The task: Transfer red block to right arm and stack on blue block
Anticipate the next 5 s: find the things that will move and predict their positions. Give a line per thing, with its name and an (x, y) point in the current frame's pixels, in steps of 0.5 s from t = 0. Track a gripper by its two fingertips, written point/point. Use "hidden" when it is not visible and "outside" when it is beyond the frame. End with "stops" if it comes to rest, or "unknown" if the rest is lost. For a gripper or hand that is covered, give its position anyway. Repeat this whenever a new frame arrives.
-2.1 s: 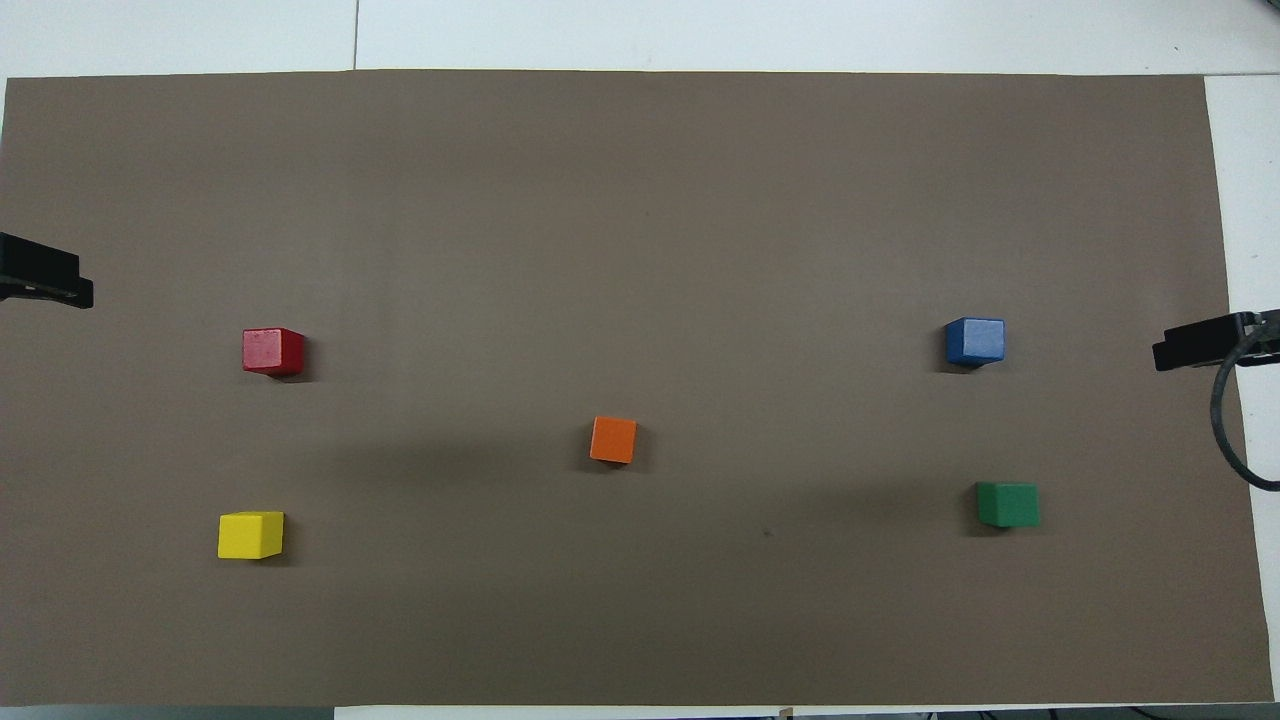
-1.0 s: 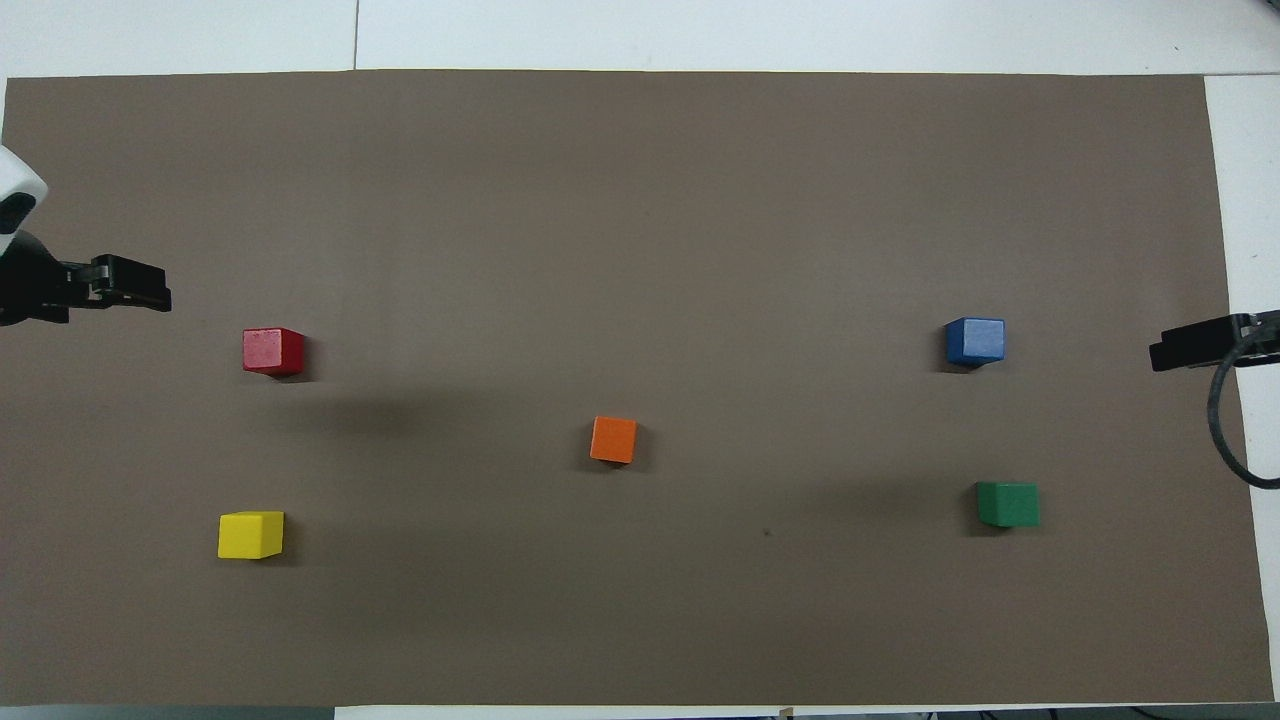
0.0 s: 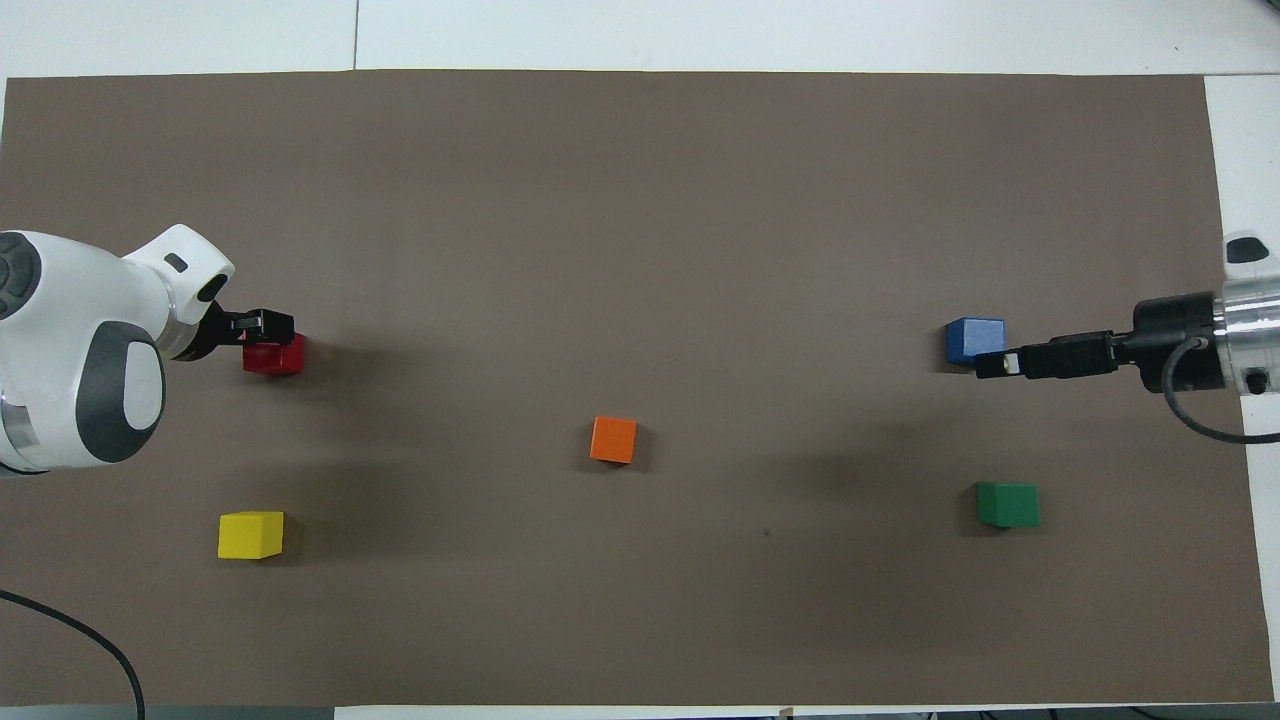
red block: (272, 352) (276, 349) (318, 334) (446, 350) (609, 374) (678, 404) (700, 404) (697, 409) (693, 412) stops
robot's left gripper: (283, 331)/(209, 338) (298, 341)/(252, 350) (337, 305)/(298, 333) (471, 317)/(446, 376) (621, 336)/(612, 399) (691, 372)/(684, 434) (705, 369)/(706, 431) (699, 375)/(700, 436) (696, 377)/(697, 438) (692, 376)/(693, 437) (686, 361)/(688, 446)
robot's right gripper: (1007, 361)/(976, 366) (929, 380)/(929, 383) (862, 381)/(893, 382) (780, 392)/(847, 386) (714, 415)/(797, 405) (691, 424)/(778, 414) (665, 419)/(754, 413) (666, 405)/(756, 402) (658, 409)/(744, 405) (652, 412)/(704, 413) (647, 405)/(698, 406)

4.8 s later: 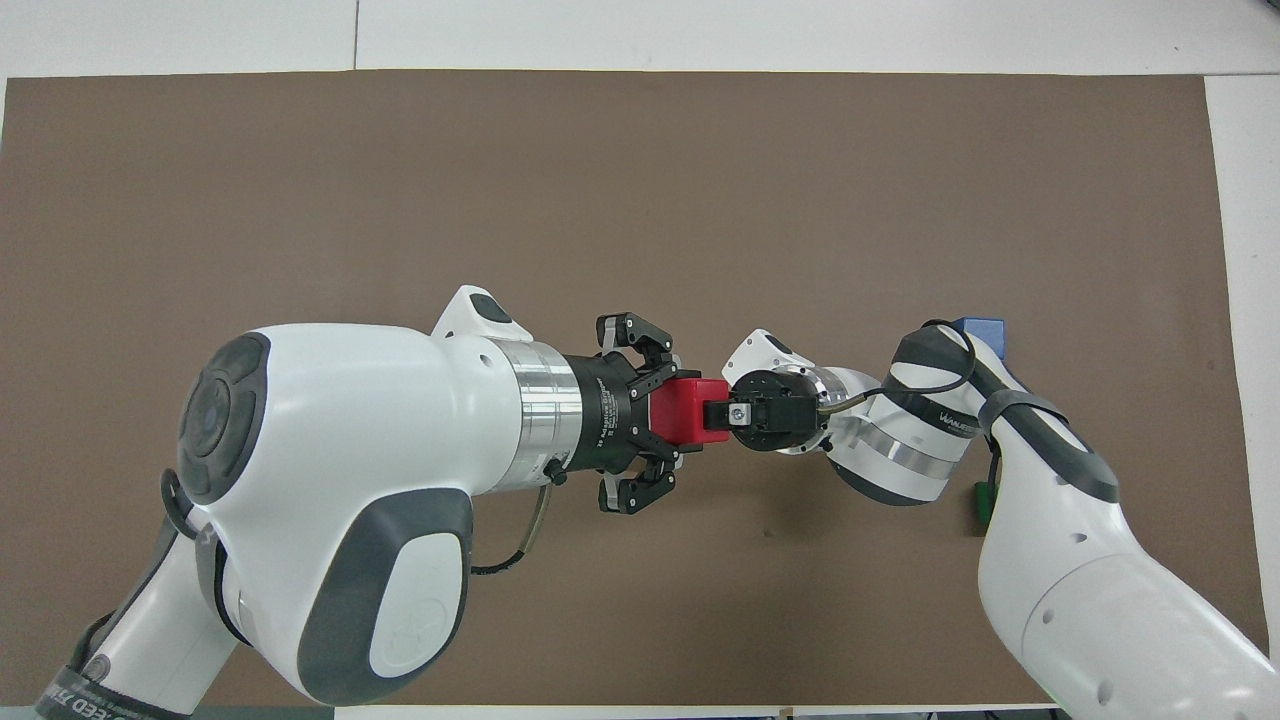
red block: (690, 412) (678, 394) (733, 356) (854, 349) (1014, 347) (1051, 342) (1006, 338) stops
robot's left gripper: (691, 375)/(693, 436) (581, 298)/(588, 410) (261, 229)/(234, 327) (105, 295)/(6, 346) (72, 302)/outside (94, 327)/outside (94, 334)/outside (127, 326)/(12, 322) (136, 332)/(22, 329) (144, 332)/(31, 328) (149, 322)/(37, 318)
robot's right gripper: (651, 411)/(703, 412) (644, 393)/(693, 395) (687, 353)/(713, 348) (834, 361)/(820, 360) (1032, 347)/(984, 355) (1069, 343)/(1016, 345) (1029, 336)/(982, 336) (1019, 336)/(973, 337) (1020, 342)/(975, 342) (1020, 341)/(975, 340) (1047, 334)/(970, 332)

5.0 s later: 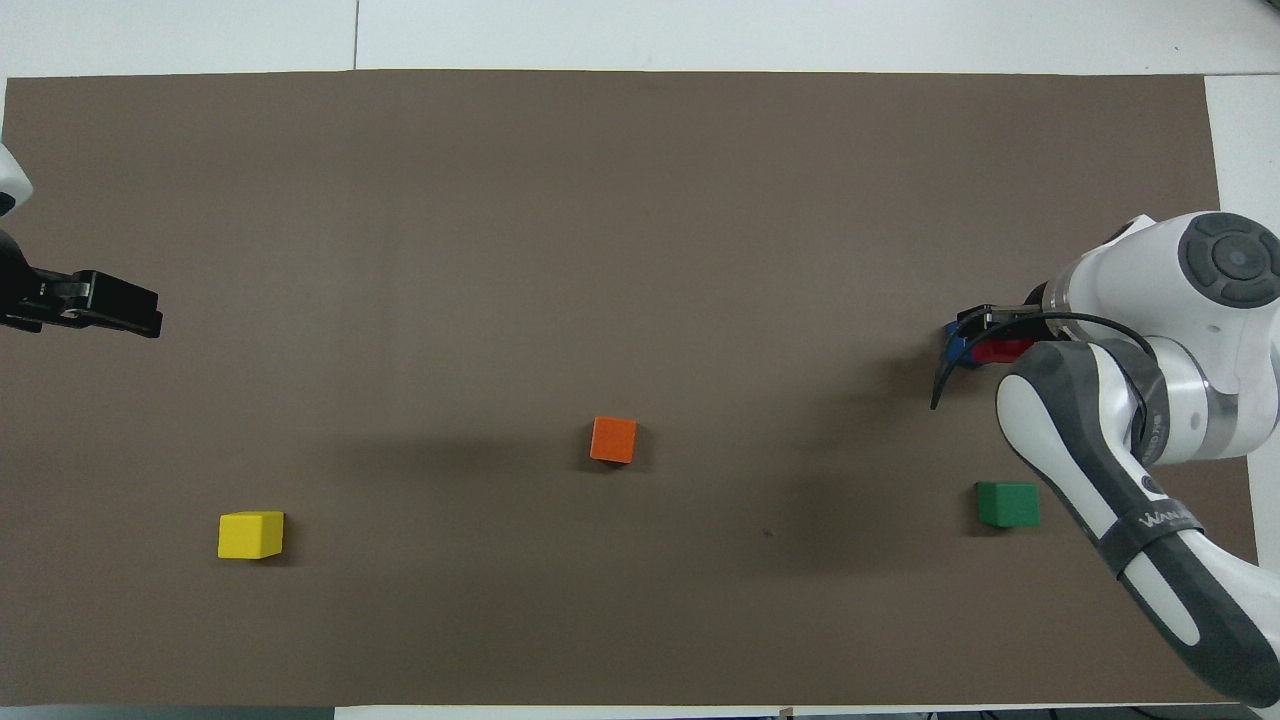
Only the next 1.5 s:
robot's right gripper: (1049, 332)/(972, 331) (1141, 267)/(1045, 278) (1230, 335)/(1119, 342) (1266, 340)/(1155, 344)

